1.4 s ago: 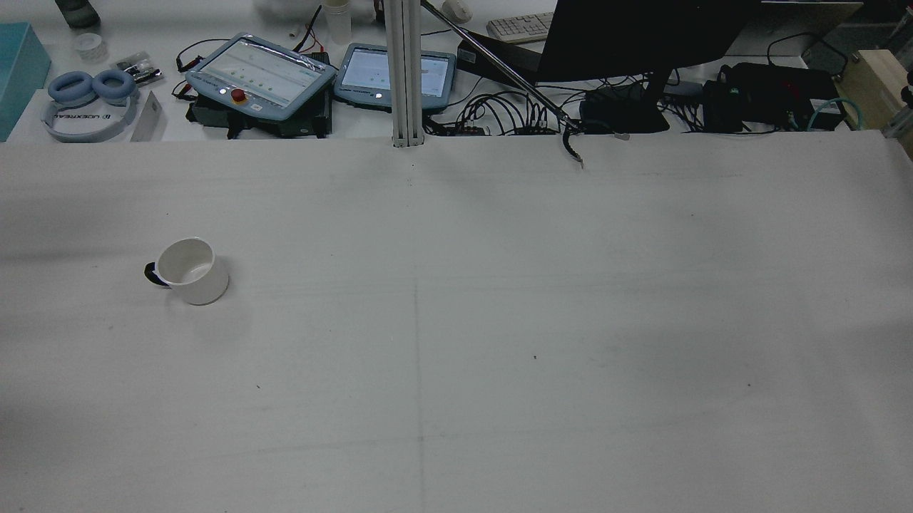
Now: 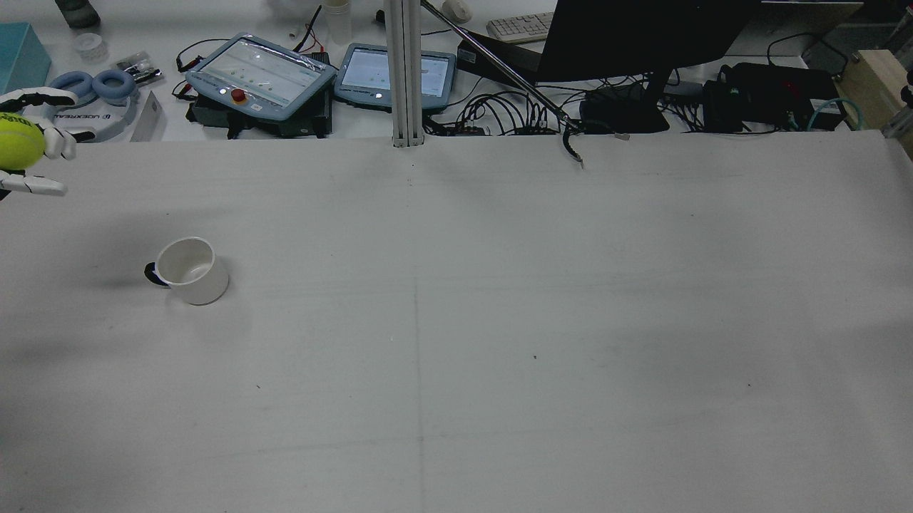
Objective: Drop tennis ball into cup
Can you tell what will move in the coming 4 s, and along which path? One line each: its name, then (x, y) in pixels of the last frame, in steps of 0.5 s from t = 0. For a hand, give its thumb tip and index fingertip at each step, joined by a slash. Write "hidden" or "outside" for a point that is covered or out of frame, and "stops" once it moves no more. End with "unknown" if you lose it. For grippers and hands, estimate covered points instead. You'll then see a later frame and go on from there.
yellow tennis ball: (16, 143) (73, 170) (129, 197) (167, 220) (176, 231) (173, 222) (180, 240) (184, 271) (184, 271)
robot hand: (66, 190)/(76, 100) (119, 216)/(130, 130) (172, 242)/(185, 160) (205, 264)/(220, 185) (208, 273)/(228, 196) (195, 267)/(226, 183) (185, 260)/(214, 171) (160, 229)/(182, 143) (63, 152)/(98, 60)

